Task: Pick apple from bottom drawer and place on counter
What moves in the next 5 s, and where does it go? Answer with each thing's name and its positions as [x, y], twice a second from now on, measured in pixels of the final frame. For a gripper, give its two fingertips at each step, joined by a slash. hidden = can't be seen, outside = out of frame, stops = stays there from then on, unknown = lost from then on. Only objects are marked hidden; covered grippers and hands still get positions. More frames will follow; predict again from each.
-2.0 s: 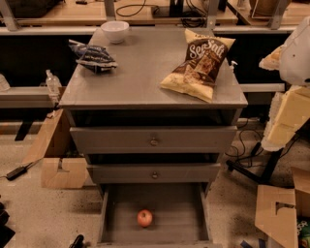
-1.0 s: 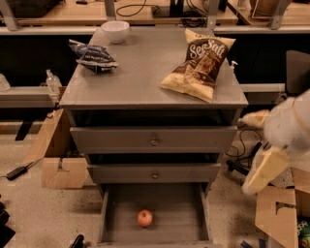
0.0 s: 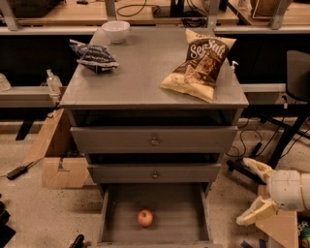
white gripper with yellow fingers: [244, 160]/[239, 221] [223, 173]/[216, 229] [201, 186]/[193, 237] [194, 188]/[186, 238] [187, 191]/[180, 239] [170, 189]/[162, 232] [157, 188]/[150, 227] [148, 194]/[143, 231] [145, 198]/[139, 236] [143, 200]/[138, 232] [142, 201]/[138, 228]

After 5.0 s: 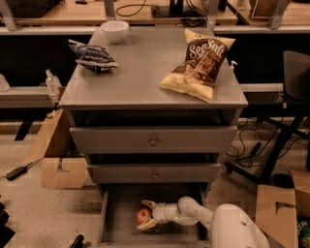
red apple: [144, 217] [144, 213] [143, 214] [150, 209] [161, 199] [170, 189] [176, 182] [167, 173] [158, 156] [144, 114] [130, 80]
white gripper with yellow fingers: [142, 201]/[138, 228] [141, 203]/[138, 221] [140, 204]/[138, 223] [147, 199]/[144, 218] [158, 188]/[154, 208] [167, 178]/[163, 200] [172, 170]/[168, 192] [164, 161]/[158, 183] [155, 144]/[148, 168] [141, 100]/[132, 127] [127, 66]/[117, 93]

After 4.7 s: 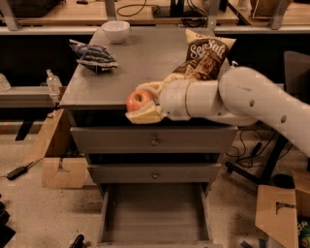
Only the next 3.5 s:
red apple: [140, 103] [125, 69] [125, 51] [136, 48] [148, 57] [154, 62] stops
white gripper with yellow fingers: [137, 89]/[127, 116] [123, 54]/[111, 81] [123, 38]/[111, 61] [134, 37]/[123, 55] [146, 46]/[136, 61] [153, 52]/[143, 65] stops

